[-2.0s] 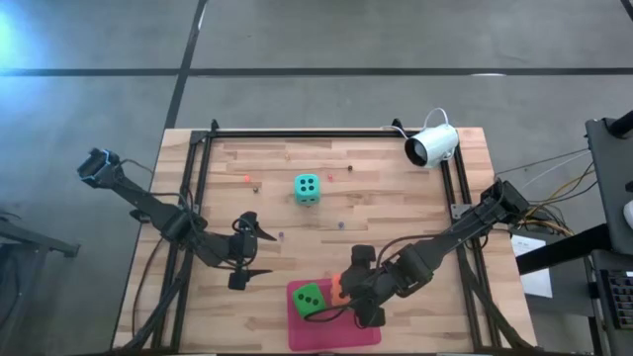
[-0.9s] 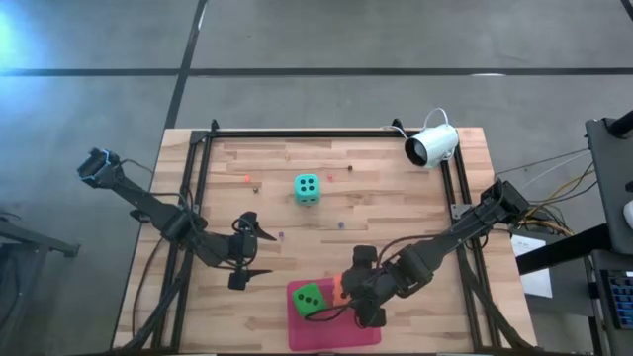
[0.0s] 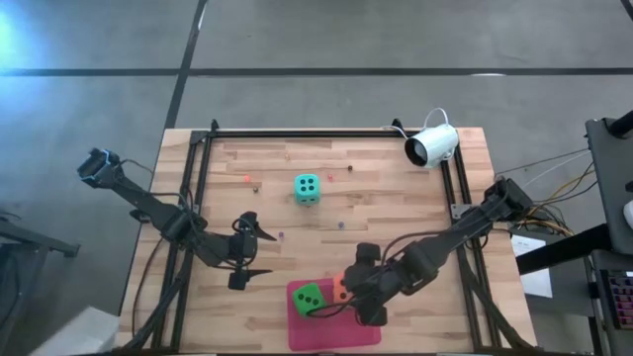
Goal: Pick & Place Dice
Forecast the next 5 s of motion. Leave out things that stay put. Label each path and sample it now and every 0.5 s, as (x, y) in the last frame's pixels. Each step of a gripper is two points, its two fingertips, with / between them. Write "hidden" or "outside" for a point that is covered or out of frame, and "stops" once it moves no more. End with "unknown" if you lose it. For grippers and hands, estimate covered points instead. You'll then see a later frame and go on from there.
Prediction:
robot's left gripper: (277, 241)/(272, 271) (277, 241)/(272, 271) (277, 241)/(272, 271) (277, 241)/(272, 271) (279, 228)/(279, 257) (285, 181)/(290, 206) (296, 170)/(300, 193) (307, 171)/(311, 193) stops
robot's right gripper: (352, 304)/(351, 273) (357, 300)/(354, 268) (358, 289)/(349, 256) stops

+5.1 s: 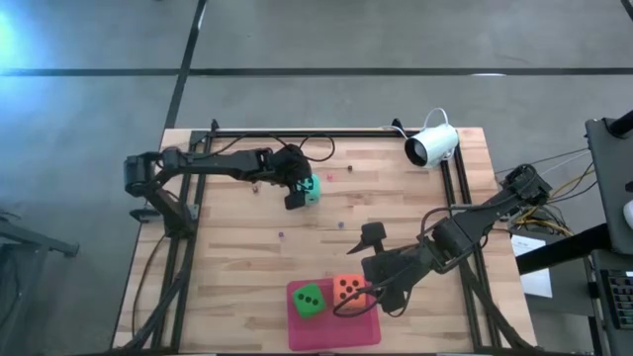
large teal die: (308, 189) (308, 189) (308, 189) (307, 190) (307, 189) (307, 189) (308, 194) (310, 201) stops
robot's left gripper: (305, 172)/(308, 192) (305, 173)/(308, 194) (305, 173)/(309, 194) (304, 176)/(307, 197) (304, 175)/(307, 196) (305, 175)/(308, 195) (303, 176)/(307, 196) (308, 190)/(308, 211) (309, 186)/(311, 208) stops

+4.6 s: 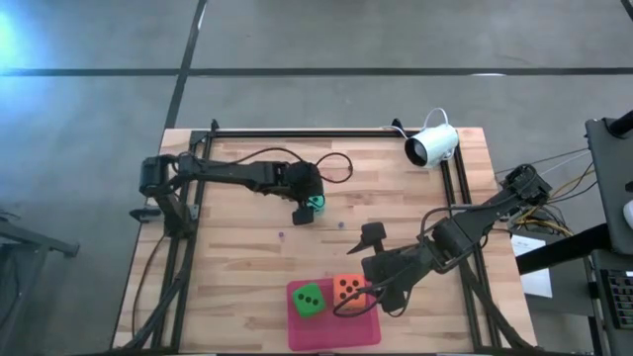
large teal die: (312, 199) (311, 199) (310, 199) (310, 200) (311, 203) (312, 204) (312, 203) (312, 204) (312, 212) stops
robot's left gripper: (313, 187)/(315, 208) (310, 186)/(312, 208) (307, 186)/(309, 207) (308, 194)/(309, 215) (311, 193)/(311, 214) (311, 192)/(312, 213) (311, 187)/(312, 211) (308, 190)/(309, 213) (307, 199)/(307, 223) stops

